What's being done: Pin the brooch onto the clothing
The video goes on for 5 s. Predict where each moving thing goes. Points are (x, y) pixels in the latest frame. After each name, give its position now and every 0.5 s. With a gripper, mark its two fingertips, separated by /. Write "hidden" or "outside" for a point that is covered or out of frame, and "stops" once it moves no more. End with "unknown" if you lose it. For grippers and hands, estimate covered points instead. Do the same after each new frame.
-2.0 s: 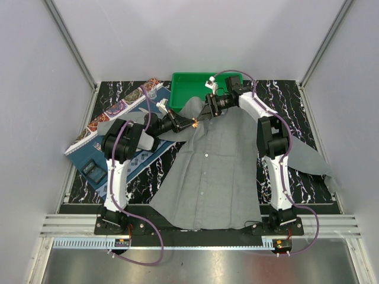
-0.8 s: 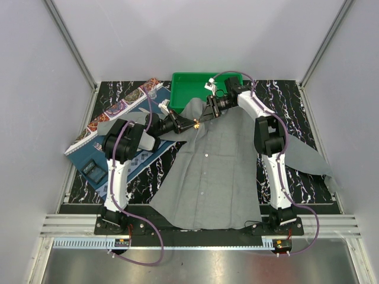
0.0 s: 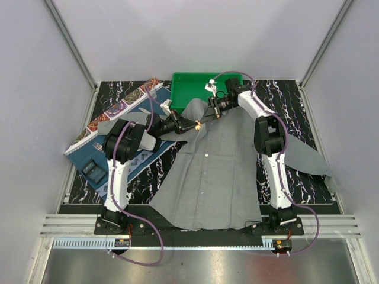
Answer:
robot's left gripper: (198, 123)/(198, 123) (198, 124)/(198, 124) (198, 125)/(198, 125) (198, 126)/(198, 126) (198, 126)/(198, 126) (196, 123)/(197, 122) (191, 125)/(192, 123) (190, 126)/(191, 123) (193, 126)/(195, 124) stops

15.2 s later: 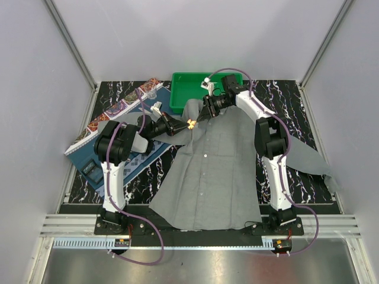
robot's right gripper: (197, 121)/(199, 120) (196, 126)/(199, 121) (197, 129)/(199, 122) (194, 129)/(196, 122) (194, 125)/(195, 119) (196, 130)/(196, 123) (195, 129)/(196, 122) (195, 127)/(195, 124) stops

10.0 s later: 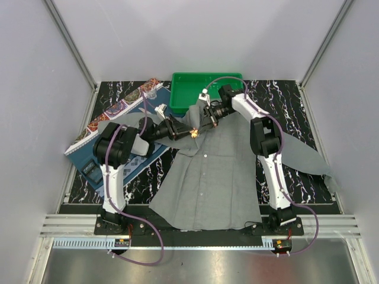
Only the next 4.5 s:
gold brooch: (194, 133) (195, 130) (193, 127) (192, 125) (191, 123) (191, 122) (191, 121) (192, 121) stops
robot's left gripper: (191, 131)/(193, 127) (160, 99)/(173, 111) (175, 139)/(183, 152) (184, 130)/(190, 139) (191, 123)/(195, 130) (192, 124)/(195, 130) (192, 123)/(195, 129) (192, 123)/(195, 127) (194, 122)/(196, 126) (195, 122)/(195, 122)
robot's right gripper: (199, 132)/(199, 132) (199, 131)/(199, 131) (197, 129)/(197, 129) (196, 127)/(196, 127) stops

